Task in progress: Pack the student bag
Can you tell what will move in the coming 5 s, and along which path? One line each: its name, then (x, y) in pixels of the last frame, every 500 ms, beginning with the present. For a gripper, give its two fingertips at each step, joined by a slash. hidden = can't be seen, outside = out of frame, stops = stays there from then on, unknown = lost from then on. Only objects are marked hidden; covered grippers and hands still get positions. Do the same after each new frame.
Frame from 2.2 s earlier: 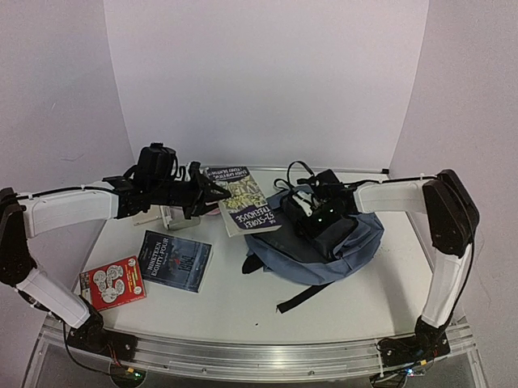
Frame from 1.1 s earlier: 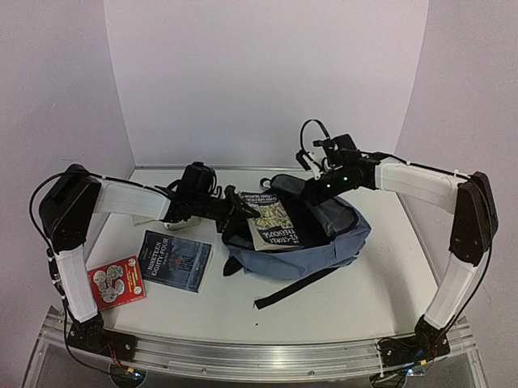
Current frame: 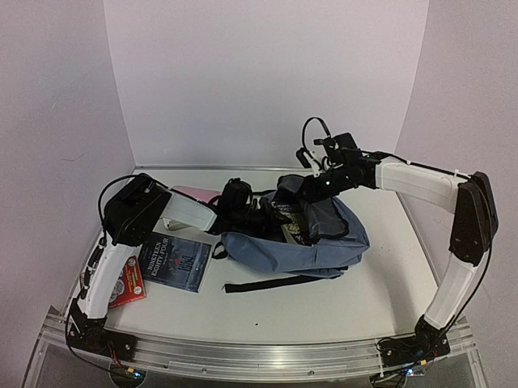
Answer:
purple 52-Storey Treehouse book: (301, 222) (312, 221) hidden (326, 226) (338, 227) hidden hidden hidden hidden hidden hidden
dark blue Nineteen Eighty-Four book: (173, 261) (173, 261) (173, 261) (173, 261) (173, 261) (173, 261) (173, 261) (182, 261) (200, 261) (214, 261) (213, 260)
blue backpack: (296, 230) (293, 226) (289, 229) (300, 232) (314, 236) stops
robot's left gripper: (289, 227)/(291, 222) (305, 218)/(307, 214) (296, 237)/(307, 219) (277, 228)/(297, 207) (210, 241)/(237, 220) (133, 256)/(156, 232) (139, 254)/(165, 238) (164, 250)/(184, 238) (205, 244)/(230, 232) (174, 257)/(198, 236) (171, 268)/(193, 245)
robot's right gripper: (297, 195)/(297, 195) (292, 192)/(292, 192) (292, 196)/(292, 196) (310, 198)/(310, 198) (319, 212)/(331, 207) (310, 200)/(330, 193) (286, 229)/(301, 220) (281, 225)/(294, 216) (266, 229)/(280, 221) (224, 236)/(238, 230) (225, 256)/(235, 252)

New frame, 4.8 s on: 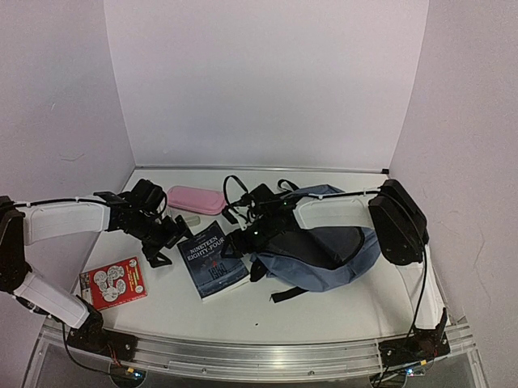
dark blue Nineteen Eighty-Four book: (214, 261) (213, 258) (212, 254) (217, 246) (226, 246) (233, 246) (236, 228) (238, 200) (241, 174) (242, 157) (244, 146)
robot's left gripper: (171, 262)/(194, 239) (179, 273)/(199, 252) (177, 261)/(194, 237) (185, 261)/(199, 241) (201, 252)/(209, 238) (216, 250)/(220, 242) (211, 206)/(212, 204) (219, 164)/(220, 161) (223, 156)/(224, 153) (218, 139)/(219, 136) (219, 131)/(221, 128)
robot's right gripper: (223, 255)/(238, 250) (226, 256)/(227, 256) (226, 246)/(227, 246) (228, 235)/(229, 235) (233, 235)/(234, 236) (239, 230)/(240, 231) (243, 214)/(254, 222) (244, 179)/(251, 186) (249, 172)/(250, 186) (262, 137)/(261, 158) (263, 146)/(264, 166)

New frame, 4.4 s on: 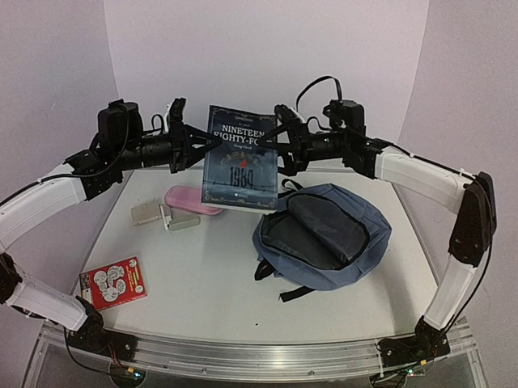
dark blue Nineteen Eighty-Four book: (241, 159) (243, 149) (245, 138) (247, 133) (246, 142) (245, 154) (240, 174) (236, 184) (240, 194) (254, 212) (266, 216)
blue backpack: (321, 237) (321, 237) (321, 237) (321, 237) (321, 237) (321, 237) (321, 237) (321, 237) (315, 234) (299, 228) (298, 232)
robot's left gripper: (219, 143)/(220, 140) (218, 132)/(219, 129) (221, 125)/(222, 122) (219, 120)/(220, 117) (222, 139)/(226, 125) (237, 143)/(238, 140) (223, 189)/(224, 185) (225, 178)/(227, 175) (228, 186)/(230, 182) (245, 209)/(247, 205) (256, 207)/(257, 204)
robot's right gripper: (259, 144)/(258, 164) (264, 144)/(264, 164) (263, 145)/(263, 165) (265, 139)/(264, 143) (265, 142)/(263, 146) (264, 154)/(264, 162) (301, 209)/(317, 204) (315, 242)/(332, 229) (321, 229)/(321, 228) (313, 202)/(313, 202) (310, 209)/(310, 209)

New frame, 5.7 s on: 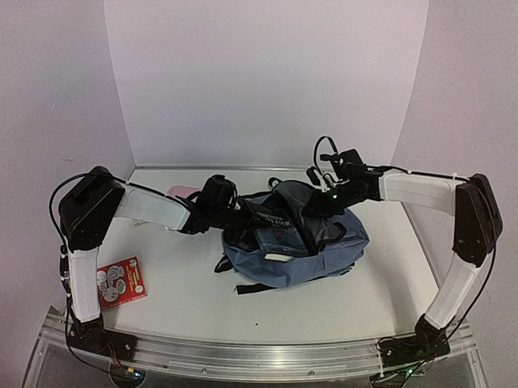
dark blue Nineteen Eighty-Four book: (278, 229) (281, 229) (281, 233) (280, 236) (280, 236) (280, 237) (285, 237) (287, 239) (295, 230) stops
blue backpack: (296, 234) (295, 236) (293, 238) (291, 238) (291, 239) (291, 239) (293, 243) (294, 242) (308, 231) stops
robot's left gripper: (268, 229)/(270, 225) (278, 218)/(281, 215) (257, 242)/(280, 222) (242, 231)/(269, 224) (256, 241)/(266, 250) (256, 263)/(263, 274) (262, 271)/(262, 271) (252, 256)/(257, 261) (168, 233)/(202, 225) (122, 277)/(146, 262) (117, 272)/(141, 254)
robot's right gripper: (303, 214)/(303, 214) (302, 217)/(302, 217) (300, 218)/(301, 218) (298, 217)/(299, 217) (297, 218)/(299, 218) (297, 218)/(299, 218) (297, 222)/(299, 222) (301, 225)/(301, 225) (316, 216)/(322, 216) (311, 213)/(327, 213) (311, 209)/(328, 208)

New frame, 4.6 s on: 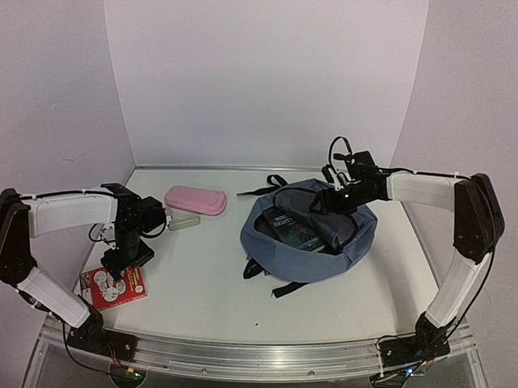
red 13-Storey Treehouse book: (113, 284) (113, 284) (113, 284) (119, 279) (147, 265) (181, 261) (203, 259) (203, 259) (203, 259) (206, 256) (208, 255)
robot's left gripper: (117, 280)/(139, 266) (118, 272)/(140, 253) (126, 273)/(144, 260) (138, 261)/(138, 261) (186, 243)/(186, 243) (224, 236)/(235, 229) (163, 249)/(187, 228) (161, 252)/(179, 233) (166, 258)/(182, 239) (172, 254)/(184, 240) (174, 253)/(185, 239)
robot's right gripper: (311, 209)/(327, 209) (311, 209)/(328, 209) (311, 208)/(329, 208) (311, 208)/(329, 208) (311, 208)/(329, 208) (304, 197)/(325, 196) (259, 215)/(277, 210) (212, 254)/(231, 248) (216, 257)/(236, 252) (217, 251)/(240, 247) (218, 249)/(239, 247)

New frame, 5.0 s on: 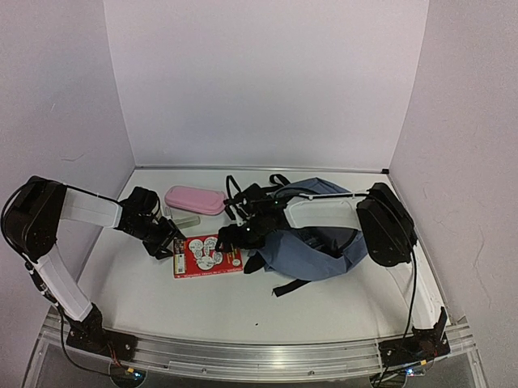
red 13-Storey Treehouse book: (208, 255) (207, 251) (209, 240) (214, 224) (218, 216) (224, 216) (228, 209) (230, 188) (269, 193) (270, 179) (276, 158)
robot's left gripper: (174, 253)/(186, 239) (175, 252)/(185, 239) (175, 252)/(188, 235) (163, 214)/(191, 202) (197, 229)/(225, 253) (206, 231)/(217, 247) (210, 234)/(213, 238) (209, 193)/(214, 194) (260, 198)/(264, 199) (262, 181)/(266, 181) (259, 166)/(262, 165)
robot's right gripper: (217, 250)/(239, 248) (225, 243)/(232, 244) (222, 237)/(222, 237) (226, 203)/(226, 203) (233, 207)/(233, 207) (236, 206)/(236, 206) (238, 190)/(243, 202) (276, 135)/(278, 149) (289, 172)/(283, 171) (291, 174)/(283, 174) (295, 173)/(285, 178)

